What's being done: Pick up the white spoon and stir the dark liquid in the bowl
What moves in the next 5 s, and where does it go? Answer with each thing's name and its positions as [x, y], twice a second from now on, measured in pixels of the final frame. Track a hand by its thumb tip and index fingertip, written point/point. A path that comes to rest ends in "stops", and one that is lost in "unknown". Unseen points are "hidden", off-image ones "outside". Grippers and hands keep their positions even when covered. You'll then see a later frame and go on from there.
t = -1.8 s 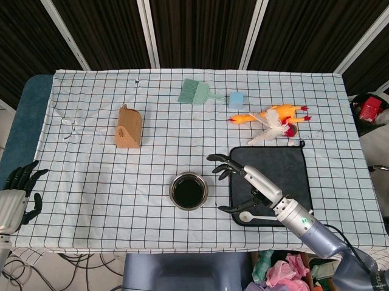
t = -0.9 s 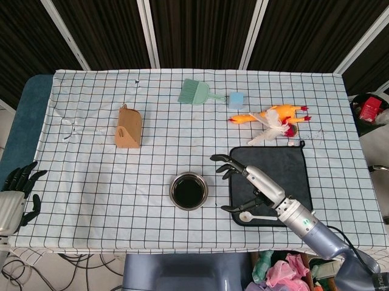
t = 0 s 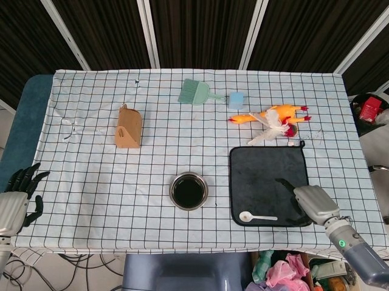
right robot hand: [287, 220]/[275, 179] [282, 229]/[279, 205] [277, 228]/[274, 209] [273, 227]/[271, 212] [273, 226]/[272, 213] [273, 225]/[272, 214] [273, 225]/[272, 214] [272, 224]/[272, 215] [272, 223]/[272, 215] [271, 222]/[272, 215] [270, 220]/[270, 213]

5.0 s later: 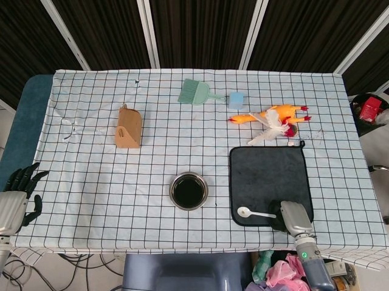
white plastic spoon: [255, 213] [261, 202] [248, 179] [233, 160] [215, 170] [202, 179] [197, 183] [196, 186] [196, 188] [195, 187] [196, 183]
right robot hand: [270, 220]/[270, 213] [277, 206]/[278, 198] [265, 179]/[261, 169] [249, 158]/[242, 147] [224, 169]/[218, 158] [211, 178]/[204, 168] [206, 182]/[200, 172] [205, 185]/[200, 175] [204, 187]/[198, 179] [202, 186]/[197, 178] [203, 182]/[198, 174]

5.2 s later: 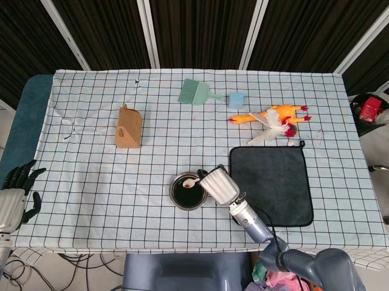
white plastic spoon: [196, 181] [204, 183] [205, 188] [202, 195] [193, 197] [189, 195] [187, 193] [189, 187] [194, 187] [198, 193] [197, 198]
right robot hand: [204, 180]/[199, 172] [211, 182]/[206, 174] [213, 187]/[208, 179] [209, 194]/[204, 187] [200, 196]/[194, 189] [194, 194]/[188, 187] [191, 192]/[186, 186] [193, 186]/[188, 180] [199, 186]/[194, 180] [203, 192]/[198, 187] [202, 197]/[197, 191]

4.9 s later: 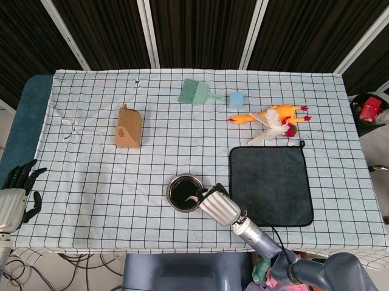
white plastic spoon: [198, 198] [190, 198] [185, 194] [187, 188] [190, 184] [196, 192] [195, 198] [187, 193] [186, 187] [192, 185] [194, 188]
right robot hand: [204, 196]/[198, 191] [196, 197]/[190, 192] [190, 193]/[185, 187] [192, 187]/[187, 180] [195, 183]/[190, 177] [201, 191]/[197, 184] [200, 198]/[195, 192] [193, 193]/[188, 188] [192, 186]/[187, 180] [198, 184]/[193, 178] [202, 186]/[196, 177]

